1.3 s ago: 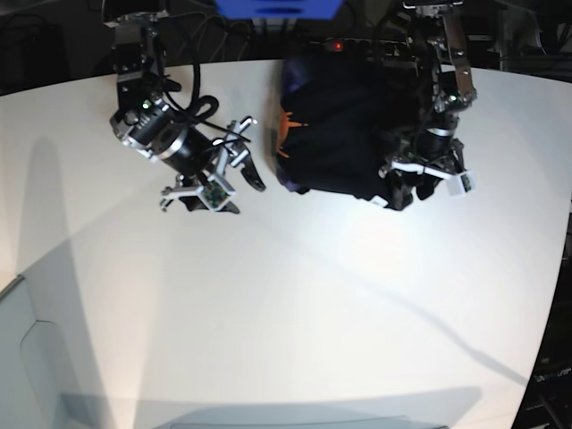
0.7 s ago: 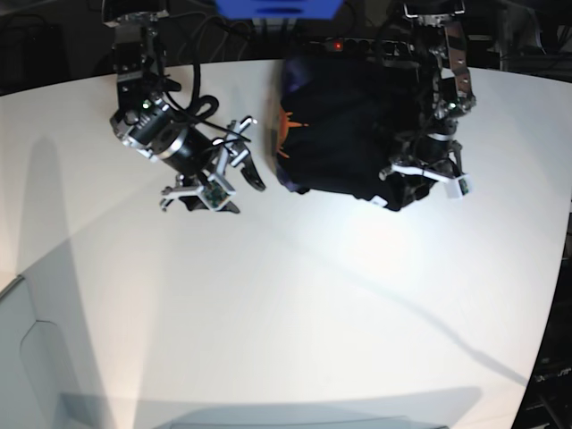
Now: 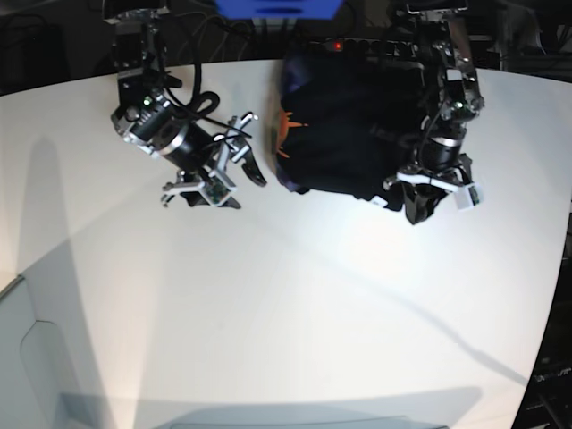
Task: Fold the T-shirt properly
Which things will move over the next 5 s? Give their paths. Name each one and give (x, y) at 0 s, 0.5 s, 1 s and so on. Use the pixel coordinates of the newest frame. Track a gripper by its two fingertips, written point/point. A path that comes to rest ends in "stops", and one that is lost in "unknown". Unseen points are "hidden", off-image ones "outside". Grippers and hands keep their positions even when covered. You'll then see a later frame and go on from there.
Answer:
black T-shirt with orange print: (352, 131) (352, 131) (352, 131) (352, 131) (352, 131) (347, 132) (322, 140) (269, 170) (241, 181) stops
robot's left gripper: (418, 218)/(413, 220) (452, 177)/(441, 182) (491, 147)/(481, 153) (495, 139)/(478, 147) (445, 154)/(411, 164) (416, 151)/(408, 153) (372, 179)/(369, 178) (277, 242)/(274, 239) (237, 251)/(230, 242) (264, 344)/(234, 320) (411, 245)/(378, 236)
robot's right gripper: (262, 182)/(240, 202) (291, 165)/(283, 174) (317, 162)/(315, 164) (323, 189)/(321, 191) (280, 200)/(262, 216) (236, 210)/(217, 225) (149, 244)/(127, 252) (96, 234)/(74, 236) (86, 209)/(64, 211) (115, 188)/(93, 191) (167, 176)/(165, 177)

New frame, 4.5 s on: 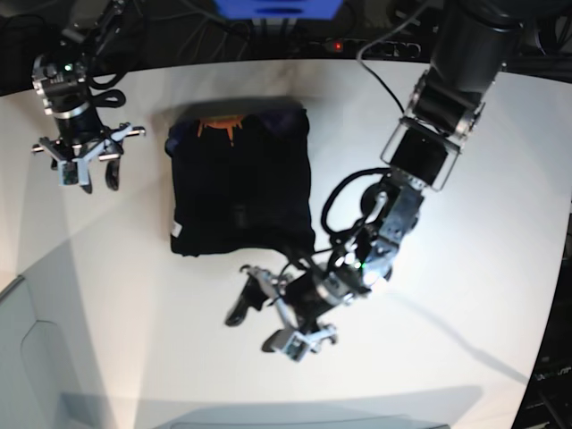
robot's left gripper: (264, 344)/(234, 320) (411, 245)/(378, 236) (452, 205)/(420, 202) (419, 229)/(384, 223) (300, 249)/(276, 239) (297, 248)/(279, 244) (304, 250)/(286, 245) (326, 278)/(307, 273) (457, 155)/(437, 154) (430, 5)/(430, 5) outside
robot's right gripper: (115, 188)/(93, 191) (167, 176)/(165, 177) (190, 163)/(189, 163) (184, 183)/(182, 184) (199, 164)/(197, 164) (197, 153)/(195, 153) (194, 144)/(193, 144) (169, 155)/(167, 156) (137, 90)/(135, 90) (125, 23)/(123, 24) (173, 6)/(172, 6)

